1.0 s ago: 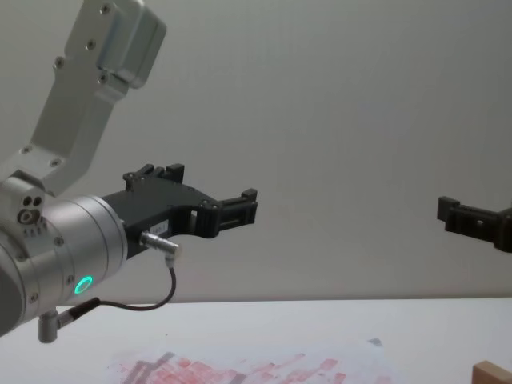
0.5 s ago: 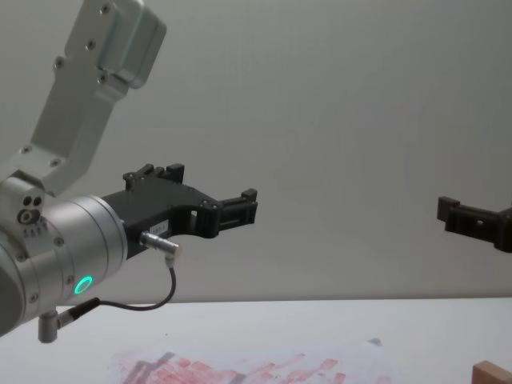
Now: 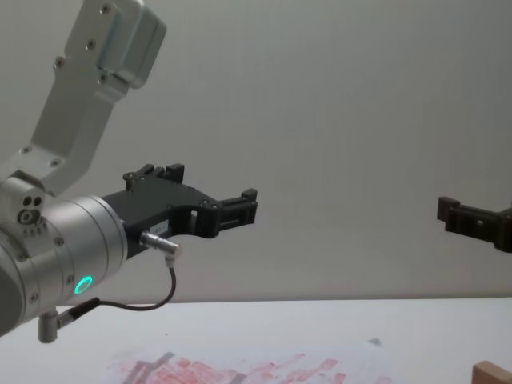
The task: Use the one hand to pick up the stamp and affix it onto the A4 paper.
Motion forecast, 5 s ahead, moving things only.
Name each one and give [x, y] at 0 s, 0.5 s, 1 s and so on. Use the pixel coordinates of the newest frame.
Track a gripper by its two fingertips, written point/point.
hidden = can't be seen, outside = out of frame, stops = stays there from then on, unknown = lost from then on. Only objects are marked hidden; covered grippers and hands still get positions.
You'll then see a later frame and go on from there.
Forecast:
wooden block stamp: [498, 382] [498, 382] [498, 382] [498, 382] [498, 382] [498, 382] [499, 381] [500, 380] [483, 340] [443, 300] [386, 297]
right gripper: [446, 208]/[510, 188] [460, 229]/[510, 209] [492, 294]/[510, 274] [510, 350]/[510, 328] outside outside outside [494, 382]/[510, 374] [474, 341]/[496, 331] [433, 297]/[458, 287] [377, 295]/[402, 285]

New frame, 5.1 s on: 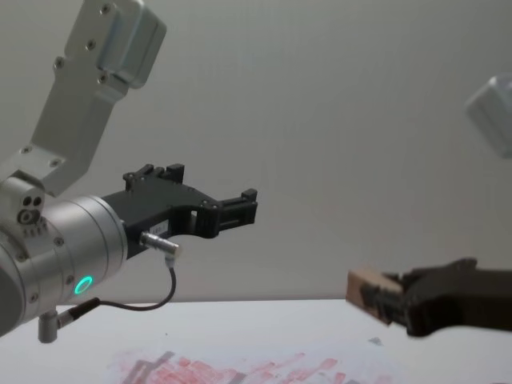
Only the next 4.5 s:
wooden block stamp: [374, 297] [372, 351] [372, 377] [370, 382] [372, 355] [382, 283] [462, 265] [501, 314] [506, 354] [503, 374]
right gripper: [366, 294]/[391, 284] [364, 352]/[387, 340] [365, 379]/[387, 373] [363, 382]/[385, 382] [365, 354]/[387, 352] [374, 280]/[399, 273] [454, 263]/[480, 255] [494, 314]/[510, 305] [500, 355]/[510, 345] [492, 376]/[510, 365]

